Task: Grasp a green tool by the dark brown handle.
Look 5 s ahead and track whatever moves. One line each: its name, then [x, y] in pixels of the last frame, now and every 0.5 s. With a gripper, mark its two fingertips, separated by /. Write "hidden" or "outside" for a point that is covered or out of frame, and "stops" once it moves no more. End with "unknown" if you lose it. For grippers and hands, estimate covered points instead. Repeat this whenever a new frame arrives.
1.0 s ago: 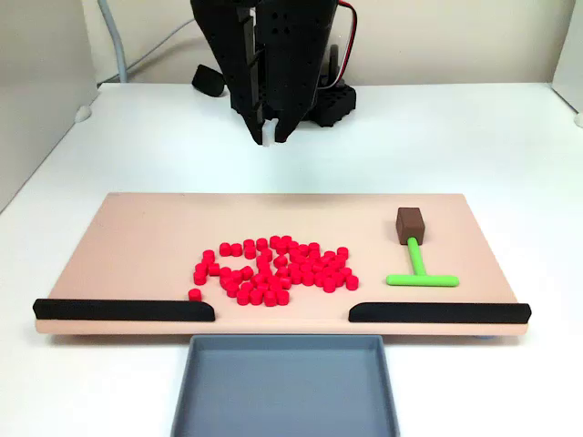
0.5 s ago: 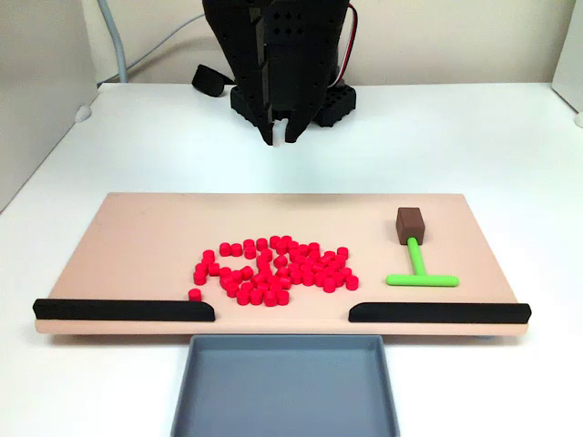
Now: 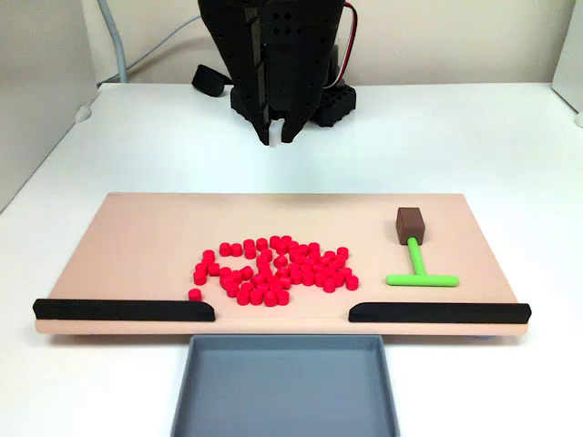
green tool with brown handle: [415, 249] [415, 249] [415, 249] [415, 249] [415, 249] [415, 249] [415, 249] [415, 250] [414, 250] [413, 243] [359, 193]
gripper: [273, 144]/[273, 144] [268, 150]/[268, 150] [299, 154]/[299, 155] [375, 164]/[375, 164] [394, 184]/[403, 184] [391, 194]/[435, 196] [384, 217]/[430, 219] [381, 225]/[425, 226] [382, 227]/[410, 228] [388, 225]/[404, 225] [362, 164]/[379, 164]

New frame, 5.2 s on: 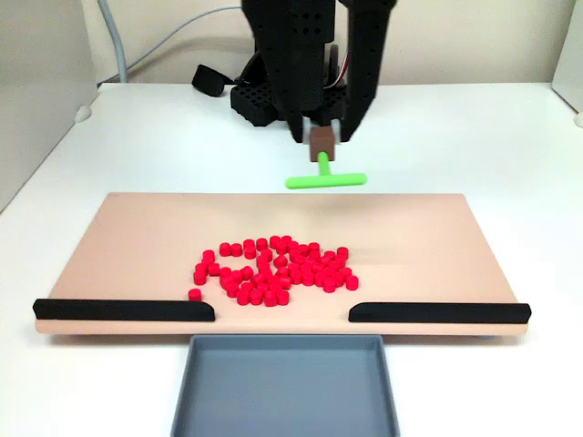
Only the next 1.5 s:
green tool with brown handle: [323, 162] [262, 158] [265, 162] [271, 163]
gripper: [309, 145]/[326, 145] [253, 146]/[269, 147] [260, 140]/[276, 141] [265, 140]/[281, 141]

